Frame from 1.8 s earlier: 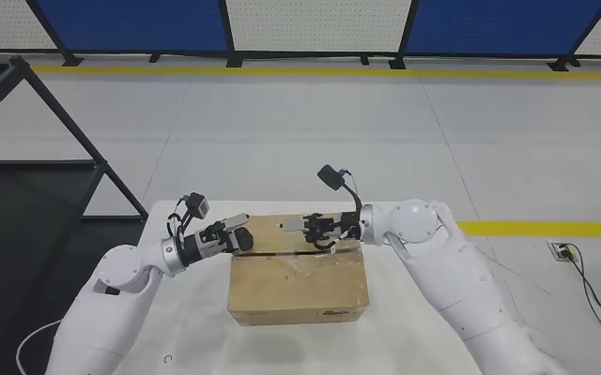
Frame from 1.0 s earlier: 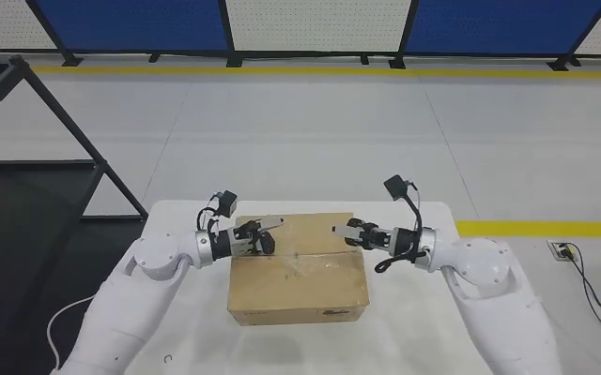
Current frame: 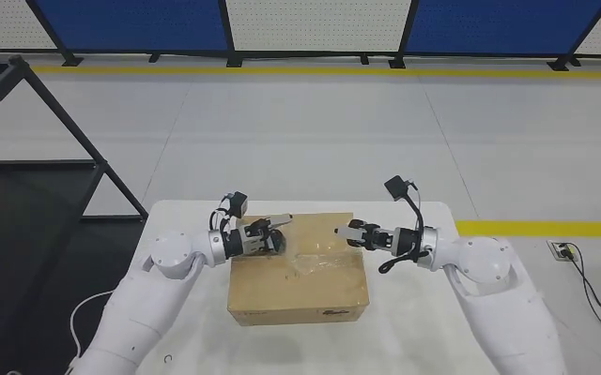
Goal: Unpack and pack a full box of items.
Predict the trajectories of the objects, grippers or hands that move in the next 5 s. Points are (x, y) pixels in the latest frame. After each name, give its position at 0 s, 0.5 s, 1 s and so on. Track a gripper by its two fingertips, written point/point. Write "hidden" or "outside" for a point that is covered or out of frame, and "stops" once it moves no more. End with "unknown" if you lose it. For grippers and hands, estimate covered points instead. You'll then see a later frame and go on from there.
clear packing tape strip: (313, 255) (311, 250) (309, 246) (309, 244) (311, 240) (312, 237) (316, 233) (323, 228) (329, 226) (334, 225) (343, 220)
robot's left gripper: (282, 241)/(290, 215) (292, 229)/(294, 222) (294, 225)/(294, 224) (291, 220)/(291, 220) (292, 212)/(292, 212) (292, 208)/(292, 208) (295, 205)/(295, 205) (309, 198)/(309, 197) (319, 199)/(319, 199) (323, 202)/(323, 202) (329, 199)/(329, 199)
robot's right gripper: (336, 231)/(348, 230) (336, 231)/(348, 230) (338, 236)/(345, 236) (339, 232)/(345, 242) (349, 228)/(350, 236) (357, 241)/(351, 244) (359, 241)/(354, 243) (394, 265)/(370, 254) (366, 303)/(350, 287) (359, 287)/(352, 283) (353, 284)/(350, 284)

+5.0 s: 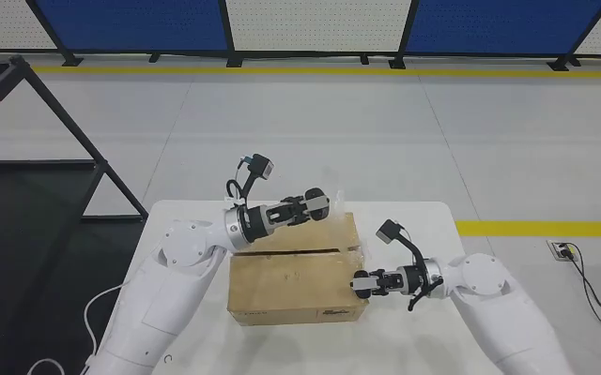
clear packing tape strip: (343, 220) (347, 213) (349, 205) (352, 200) (354, 197) (358, 193) (366, 190) (360, 190) (354, 190) (349, 191) (345, 194)
robot's left gripper: (329, 199)/(329, 199) (334, 189)/(334, 189) (342, 177)/(342, 177) (348, 170)/(349, 170) (350, 164)/(350, 164) (357, 159)/(357, 159) (366, 153)/(366, 153) (363, 150)/(363, 150) (352, 148)/(352, 149) (341, 150)/(341, 151) (339, 153)/(339, 153)
robot's right gripper: (353, 284)/(350, 284) (355, 281)/(350, 281) (360, 279)/(353, 280) (382, 264)/(360, 270) (389, 260)/(361, 268) (388, 254)/(357, 270) (382, 246)/(348, 269) (356, 247)/(349, 254) (356, 239)/(350, 246) (358, 234)/(355, 243) (370, 231)/(367, 241)

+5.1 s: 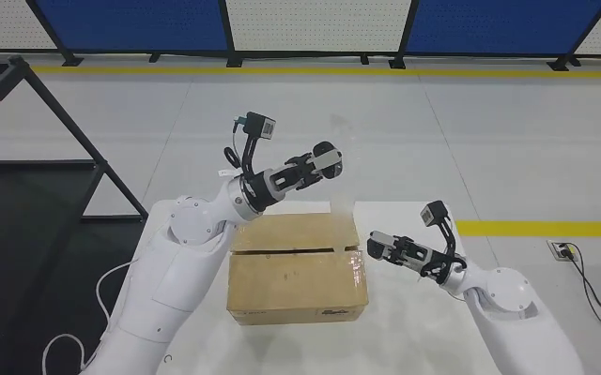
clear packing tape strip: (344, 195) (353, 197) (353, 195) (356, 197) (353, 197) (347, 199) (340, 200) (338, 202) (336, 205) (333, 207) (329, 209)
robot's left gripper: (341, 153)/(341, 153) (353, 161)/(353, 161) (355, 157)/(355, 157) (357, 161)/(357, 161) (355, 160)/(355, 160) (345, 161)/(345, 161) (340, 165)/(340, 165) (338, 169)/(337, 169) (334, 172)/(334, 172) (330, 174)/(330, 174) (325, 175)/(324, 175)
robot's right gripper: (372, 232)/(368, 241) (372, 238)/(367, 246) (371, 238)/(366, 245) (373, 238)/(367, 246) (371, 237)/(366, 245) (362, 240)/(357, 249) (336, 243)/(340, 252) (338, 244)/(346, 253) (339, 241)/(346, 249) (335, 244)/(342, 254) (336, 239)/(343, 250)

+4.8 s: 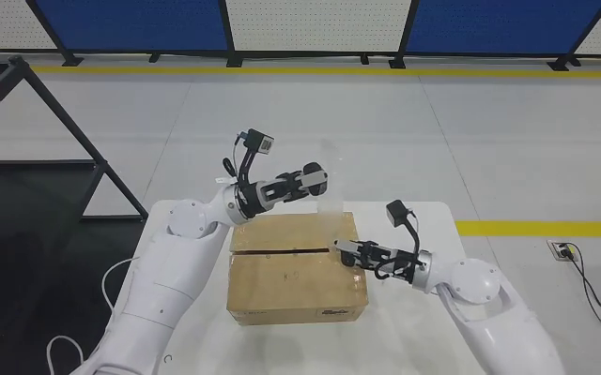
clear packing tape strip: (332, 207) (325, 211) (319, 215) (313, 216) (306, 216) (299, 217) (294, 218) (293, 250) (305, 271) stops
robot's left gripper: (327, 174)/(327, 174) (317, 177)/(317, 177) (311, 183)/(311, 184) (306, 186)/(305, 186) (302, 186)/(295, 187) (285, 190)/(265, 193) (282, 192)/(260, 195) (280, 193)/(258, 197) (271, 192)/(248, 196) (270, 211)/(252, 216) (271, 214)/(252, 217)
robot's right gripper: (336, 241)/(343, 251) (337, 234)/(343, 245) (339, 232)/(345, 243) (325, 240)/(329, 247) (319, 238)/(326, 247) (317, 236)/(324, 246) (318, 235)/(327, 247) (317, 238)/(328, 251) (316, 237)/(326, 250) (316, 235)/(324, 245) (331, 240)/(335, 248)

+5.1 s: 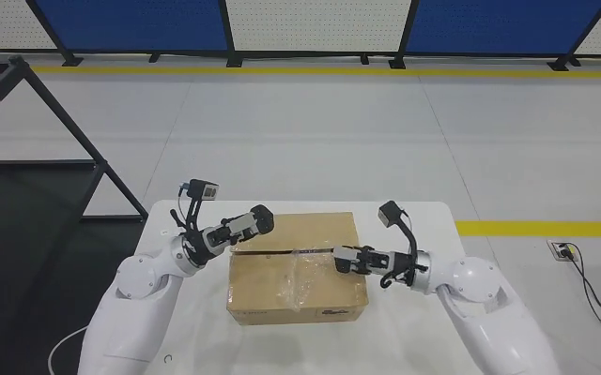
clear packing tape strip: (309, 274) (309, 274) (309, 274) (309, 274) (308, 273) (305, 272) (300, 269) (295, 262) (292, 256) (291, 252) (288, 239)
robot's left gripper: (271, 214)/(252, 217) (271, 214)/(251, 216) (268, 213)/(246, 215) (264, 212)/(241, 214) (265, 213)/(239, 215) (266, 213)/(240, 215) (269, 214)/(242, 215) (267, 216)/(240, 217) (264, 220)/(236, 225) (257, 219)/(227, 233) (249, 219)/(254, 243)
robot's right gripper: (333, 250)/(337, 257) (324, 271)/(331, 284) (307, 268)/(320, 284) (297, 270)/(308, 282) (293, 264)/(308, 270) (309, 266)/(312, 267) (300, 263)/(301, 263) (288, 248)/(288, 248) (290, 232)/(290, 232) (290, 230)/(290, 230) (287, 209)/(287, 209)

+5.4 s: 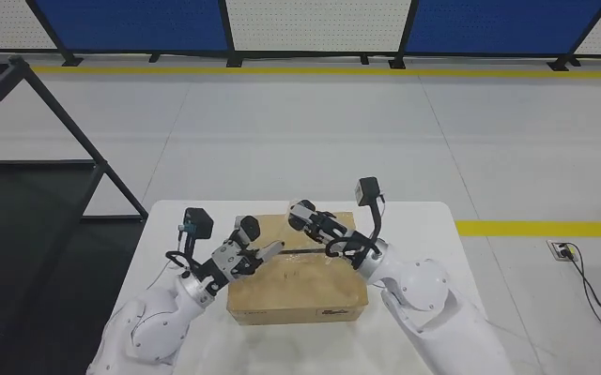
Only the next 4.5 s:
clear packing tape strip: (288, 237) (290, 236) (291, 235) (293, 235) (294, 235) (296, 236) (294, 245) (293, 249) stops
robot's left gripper: (252, 220)/(283, 246) (276, 232)/(288, 243) (278, 235)/(278, 235) (268, 230)/(268, 230) (266, 230)/(267, 230) (263, 228)/(269, 235) (248, 229)/(264, 246) (235, 229)/(254, 246) (224, 230)/(245, 246) (218, 230)/(239, 244)
robot's right gripper: (291, 206)/(291, 206) (291, 205)/(292, 205) (291, 205)/(291, 209) (331, 192)/(325, 217) (317, 209)/(322, 241) (307, 214)/(314, 247) stops

